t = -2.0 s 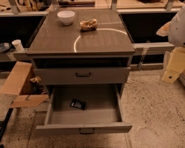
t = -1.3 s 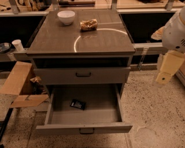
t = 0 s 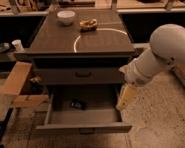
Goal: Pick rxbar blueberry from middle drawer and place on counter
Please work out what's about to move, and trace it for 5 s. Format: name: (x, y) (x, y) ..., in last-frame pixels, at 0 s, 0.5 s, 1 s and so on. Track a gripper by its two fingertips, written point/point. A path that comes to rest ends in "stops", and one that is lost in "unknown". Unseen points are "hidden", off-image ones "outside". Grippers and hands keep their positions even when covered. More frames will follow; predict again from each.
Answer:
robot gripper with yellow fingers: (119, 110)/(119, 70) (112, 116)/(113, 80) (104, 121)/(105, 88) (95, 124)/(97, 95) (91, 125)/(94, 97) (90, 121)/(94, 96) (89, 123)/(93, 100) (88, 121)/(93, 98) (85, 116)/(90, 94) (81, 114)/(87, 93) (77, 115)/(85, 95)

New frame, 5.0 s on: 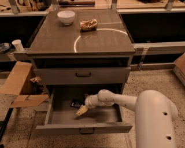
dark blue snack bar: (78, 104) (78, 104) (78, 103) (79, 102) (82, 102) (85, 102) (87, 102) (89, 101) (94, 98) (97, 96) (98, 89)
robot gripper with yellow fingers: (77, 115)/(85, 95) (76, 114)/(84, 95) (76, 111)/(83, 96) (77, 106)/(81, 97) (80, 106)/(83, 99) (83, 106)/(86, 99) (86, 107)/(88, 99) (88, 105)/(89, 97) (93, 103)/(93, 93) (96, 101)/(95, 91) (98, 94)/(97, 83)

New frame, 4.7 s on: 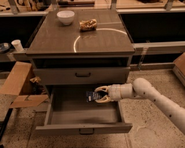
dark blue snack bar: (97, 96) (99, 85) (102, 77) (103, 66) (103, 47) (103, 37) (102, 33) (102, 31) (103, 33) (104, 36) (106, 39)
robot gripper with yellow fingers: (96, 101)/(95, 91) (99, 90)/(98, 79) (102, 83)/(100, 71) (103, 72)/(101, 60) (101, 53)/(101, 40) (100, 43)/(102, 31) (100, 38)/(102, 27) (99, 36)/(103, 26) (100, 36)/(105, 26) (102, 37)/(107, 26) (103, 38)/(110, 27)

